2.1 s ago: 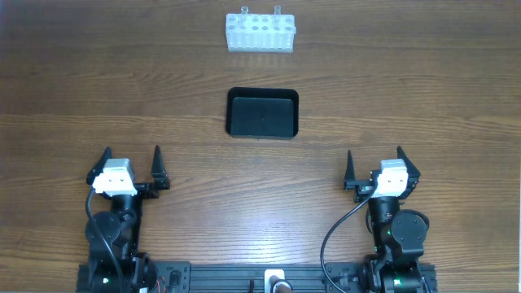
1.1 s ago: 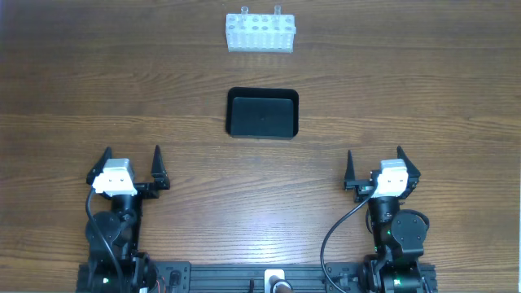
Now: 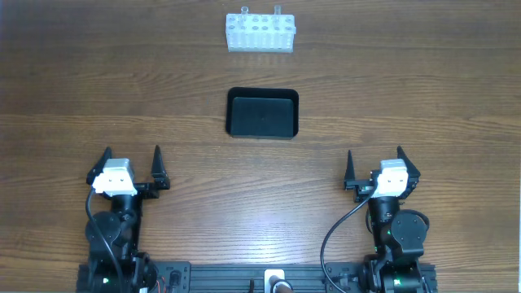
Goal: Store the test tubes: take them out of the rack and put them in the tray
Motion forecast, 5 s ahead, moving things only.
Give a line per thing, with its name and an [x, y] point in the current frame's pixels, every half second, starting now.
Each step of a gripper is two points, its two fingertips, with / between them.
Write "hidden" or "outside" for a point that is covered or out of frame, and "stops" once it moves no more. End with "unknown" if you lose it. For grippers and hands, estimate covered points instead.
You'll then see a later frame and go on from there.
robot's left gripper: [112, 148]/[157, 146] [113, 148]/[157, 146] [81, 96]/[136, 94] [133, 34]/[183, 40] [187, 27]/[230, 30] [219, 5]/[259, 6] [229, 13]/[265, 15] [230, 5]/[266, 8] [230, 11]/[263, 13] [232, 12]/[263, 14] [238, 12]/[256, 14]

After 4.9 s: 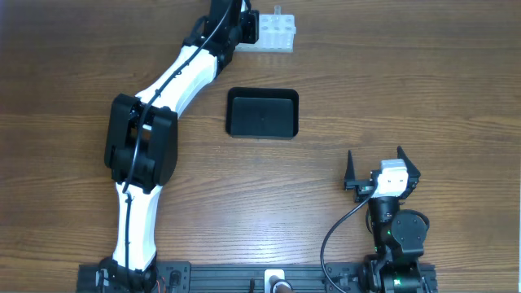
clear test tube: hidden hidden hidden hidden hidden hidden [238, 74] [236, 105] [239, 107] stops
robot's left gripper: [237, 12]/[258, 14] [244, 13]/[250, 13] [245, 13]/[249, 13] [245, 13]/[249, 13] [245, 10]/[249, 10] outside [233, 33]/[237, 33] [235, 87]/[239, 86] [242, 88]/[245, 88] stops

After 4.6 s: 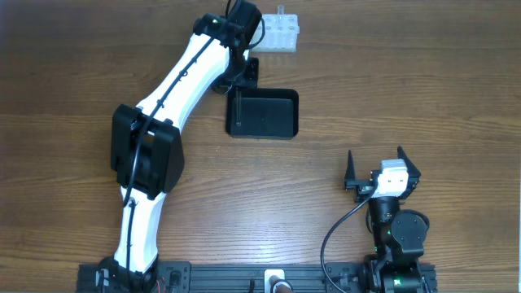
robot's left gripper: [241, 85]/[245, 85] [242, 91]/[245, 92] [240, 95]/[246, 96] [243, 72]/[255, 72] [239, 5]/[268, 6] outside/[257, 1] [234, 2]/[257, 4] [241, 3]/[250, 4] [246, 2]/[250, 2] [246, 3]/[249, 4] outside

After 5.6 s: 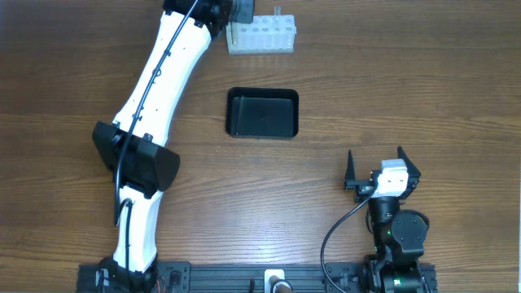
clear test tube: [233, 25] [239, 88] [243, 104] [246, 108] [250, 112] [252, 115] [253, 116] [258, 116] [253, 116] [249, 116] [246, 116]
robot's left gripper: [237, 1]/[242, 1] [240, 63]/[245, 63] [246, 81]/[250, 81] [252, 87]/[256, 87] [254, 93]/[258, 93] [254, 92]/[258, 91] [253, 94]/[259, 94] [248, 77]/[261, 77] [202, 16]/[235, 14] [149, 52]/[202, 44] [101, 82]/[146, 71]

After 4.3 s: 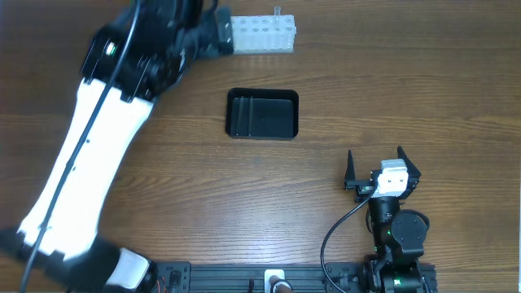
robot's left gripper: [171, 28]/[224, 22] [117, 72]/[166, 60] [74, 101]/[118, 95] [85, 136]/[127, 129] [99, 153]/[141, 143] [103, 151]/[146, 144] stops
robot's right gripper: [352, 152]/[397, 148] [352, 152]/[397, 148] [352, 152]/[397, 148] [352, 152]/[397, 148] [352, 152]/[397, 148] [352, 152]/[397, 148] [352, 152]/[397, 148] [352, 152]/[397, 148] [353, 151]/[398, 147] [386, 102]/[451, 95] [369, 9]/outside

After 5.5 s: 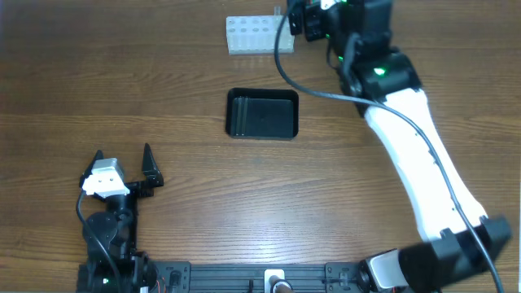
clear test tube: [277, 24] hidden hidden hidden hidden hidden hidden hidden hidden hidden [280, 93]
robot's right gripper: outside [274, 1]/outside outside [265, 12]/[291, 11] [264, 20]/[288, 19] [267, 22]/[275, 21] [269, 21]/[272, 21] [268, 21]/[270, 21] [269, 2]/[271, 2] [270, 26]/[272, 26] [280, 76]/[282, 76]

